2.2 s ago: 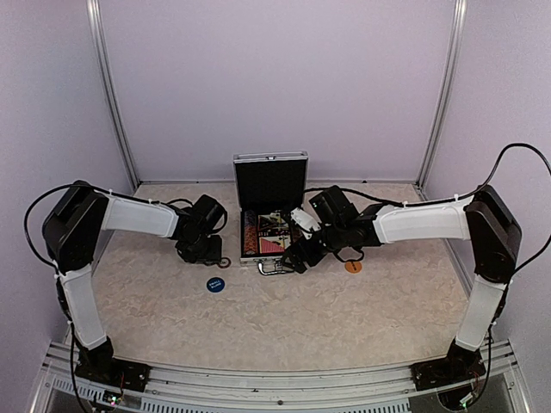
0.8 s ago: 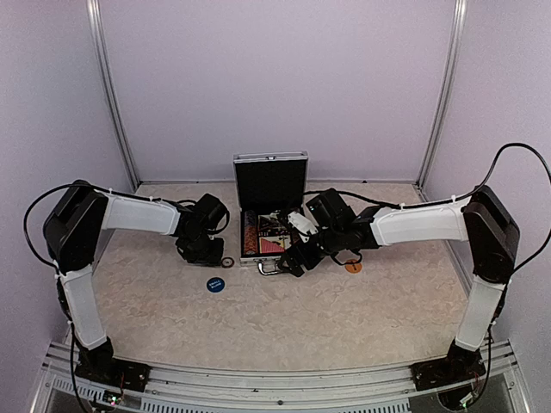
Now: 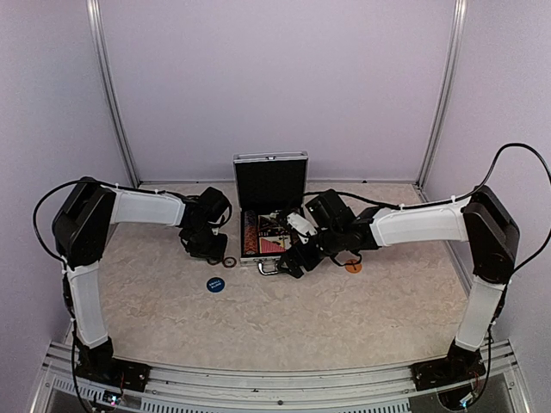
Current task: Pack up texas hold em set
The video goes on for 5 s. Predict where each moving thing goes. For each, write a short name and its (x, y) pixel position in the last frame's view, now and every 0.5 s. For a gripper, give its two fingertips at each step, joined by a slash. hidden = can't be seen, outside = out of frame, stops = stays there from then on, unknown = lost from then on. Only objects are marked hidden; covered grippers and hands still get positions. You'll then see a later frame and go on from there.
blue small blind button: (215, 285) (215, 285) (215, 285) (216, 285) (216, 286) (216, 286) (216, 286) (216, 286) (216, 287) (216, 287) (253, 320)
red poker chip: (214, 260) (214, 260) (208, 270) (205, 275) (205, 276) (205, 276) (205, 276) (205, 276) (205, 277) stops
robot's left gripper: (208, 258)/(222, 260) (209, 258)/(220, 260) (208, 257)/(219, 259) (199, 259)/(213, 261) (186, 273)/(205, 277) (196, 272)/(216, 276) (199, 269)/(219, 272) (196, 273)/(215, 277) (200, 275)/(215, 278) stops

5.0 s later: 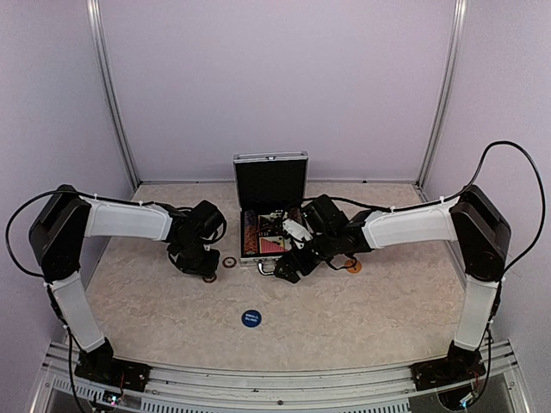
blue small blind button: (251, 318) (283, 347) stops
robot's left gripper: (201, 273)/(213, 275) (203, 273)/(219, 277) (197, 277)/(218, 281) (203, 275)/(217, 278) (204, 275)/(216, 277) (206, 268)/(221, 271) (205, 277)/(221, 280) (211, 274)/(222, 277) (211, 274)/(222, 276) (213, 269)/(226, 272) (207, 271)/(228, 276)

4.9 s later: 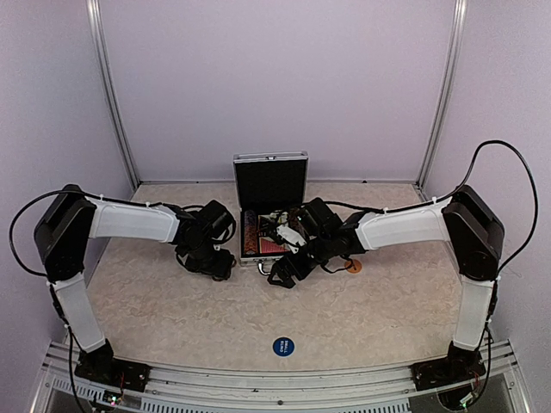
robot's left gripper: (207, 271)/(229, 275) (210, 271)/(226, 274) (215, 274)/(229, 277) (222, 264)/(236, 266) (196, 255)/(224, 256) (170, 253)/(202, 247) (168, 252)/(200, 246) (165, 250)/(196, 243) (163, 243)/(195, 236) (160, 240)/(191, 231) (159, 241)/(190, 232)
robot's right gripper: (269, 282)/(289, 264) (269, 282)/(289, 264) (269, 283)/(289, 265) (268, 280)/(288, 263) (252, 273)/(272, 255) (221, 277)/(240, 255) (217, 278)/(236, 255) (214, 283)/(232, 259) (212, 292)/(236, 272) (214, 286)/(235, 273) (218, 283)/(236, 272)

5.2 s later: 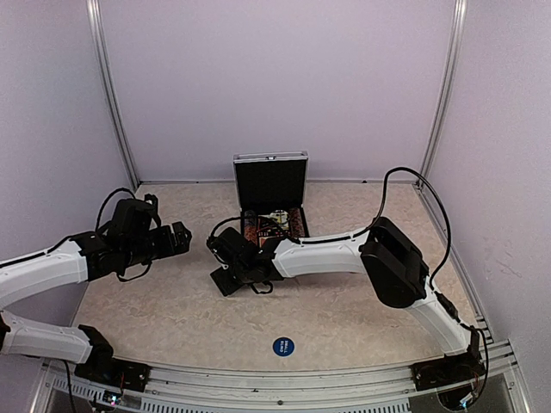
red poker chip: hidden hidden hidden hidden (247, 289) (244, 284) (244, 285) hidden hidden (255, 268) (265, 227)
robot's left gripper: (159, 243)/(190, 234) (159, 245)/(189, 236) (162, 249)/(192, 240) (174, 260)/(204, 253) (191, 271)/(218, 264) (215, 283)/(237, 276) (235, 285)/(250, 278) (241, 287)/(252, 280) (249, 284)/(250, 283) (252, 270)/(252, 270) (263, 225)/(263, 226)
robot's right gripper: (219, 283)/(236, 272) (220, 283)/(232, 274) (223, 287)/(234, 278) (234, 295)/(243, 285) (244, 295)/(253, 283) (241, 291)/(250, 279) (241, 292)/(250, 279) (243, 292)/(252, 279) (242, 292)/(252, 279) (245, 286)/(267, 257) (296, 267)/(325, 239)

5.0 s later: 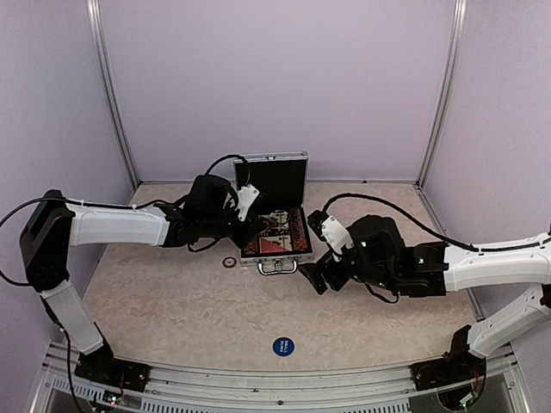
robot's left gripper: (265, 226)/(265, 226) (265, 240)/(265, 240) (256, 244)/(257, 244) (255, 242)/(255, 242) (258, 240)/(258, 240) (256, 249)/(256, 249) (253, 246)/(255, 250) (247, 240)/(253, 249) (215, 214)/(226, 219) (221, 248)/(229, 250) (230, 255)/(236, 257)
robot's right gripper: (298, 268)/(328, 240) (316, 273)/(346, 247) (316, 275)/(346, 250) (315, 280)/(344, 254) (314, 280)/(342, 254) (313, 280)/(342, 254) (313, 280)/(341, 254) (312, 281)/(340, 255) (309, 283)/(338, 257) (310, 281)/(339, 256) (309, 285)/(337, 260)

